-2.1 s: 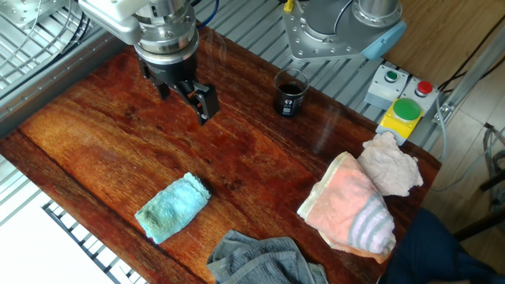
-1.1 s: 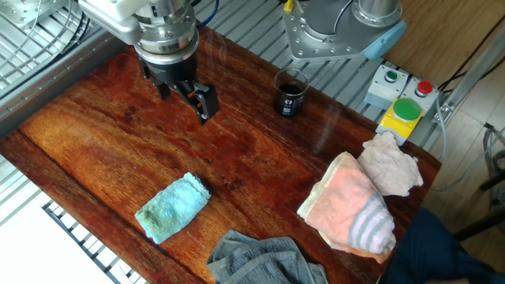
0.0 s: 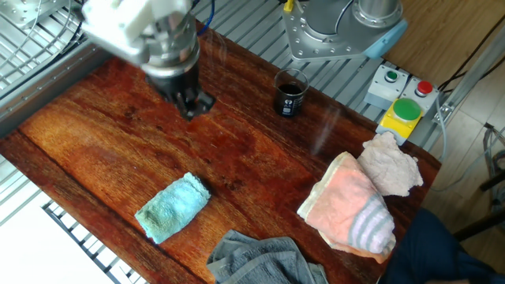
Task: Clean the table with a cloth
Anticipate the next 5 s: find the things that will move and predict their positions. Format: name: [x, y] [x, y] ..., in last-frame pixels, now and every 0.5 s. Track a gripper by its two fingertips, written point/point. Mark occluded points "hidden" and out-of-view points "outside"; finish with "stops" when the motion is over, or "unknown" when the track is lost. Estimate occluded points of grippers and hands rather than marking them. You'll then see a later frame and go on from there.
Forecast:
gripper: [189, 113]/[188, 113] [185, 157]/[168, 149] [189, 187]/[147, 176] [192, 192]/[150, 185] [193, 196]/[158, 191] [182, 201]/[181, 201] [188, 200]/[172, 196] [192, 204]/[167, 196] [181, 198]/[181, 198] [178, 198]/[177, 198] [185, 195]/[168, 188]

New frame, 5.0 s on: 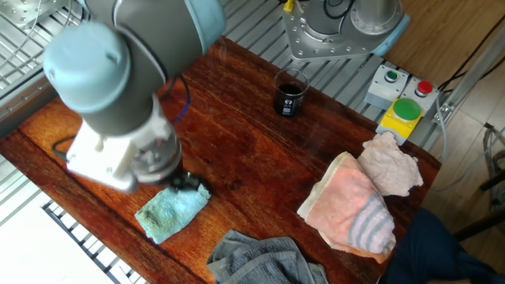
gripper: [185, 190]/[168, 185] [194, 161]/[168, 154] [197, 155]/[178, 151] [195, 159]/[182, 154] [194, 154]/[194, 154] [191, 159]/[191, 159] [204, 162]/[183, 152] [196, 157]/[195, 157] [198, 163]/[187, 157] stops

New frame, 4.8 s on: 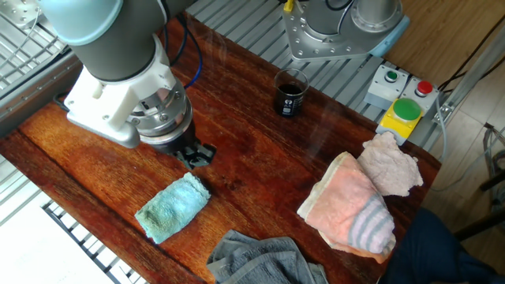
gripper: [198, 164]/[186, 159] [200, 180]/[189, 176] [204, 204]/[204, 204] [204, 193]/[203, 192] [206, 179]/[205, 179] [208, 171]/[207, 170] [211, 166]/[210, 165] [214, 163]/[214, 163] [213, 161]/[213, 161] [212, 165]/[212, 164] [221, 172]/[200, 161]

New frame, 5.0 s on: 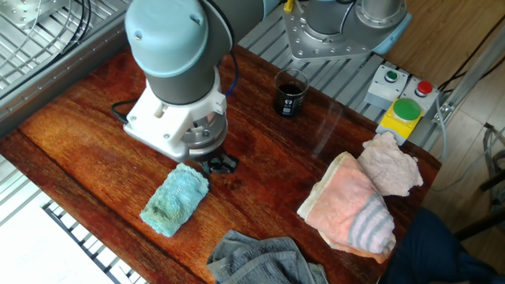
gripper: [224, 173]/[198, 159] [209, 171]/[208, 171] [207, 174]/[207, 174] [205, 176]/[204, 175] [200, 174]/[199, 174] [199, 171]/[198, 171] [202, 173]/[201, 173] [203, 175]/[203, 175] stops

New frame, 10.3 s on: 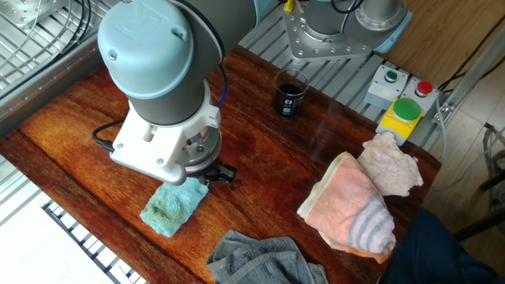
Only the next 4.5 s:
gripper: [206, 177]/[206, 177] [206, 177]/[206, 177] [201, 176]/[200, 176] [198, 173]/[176, 167] [171, 179]/[171, 178] [170, 186]/[169, 186] [171, 179]/[170, 179] stops

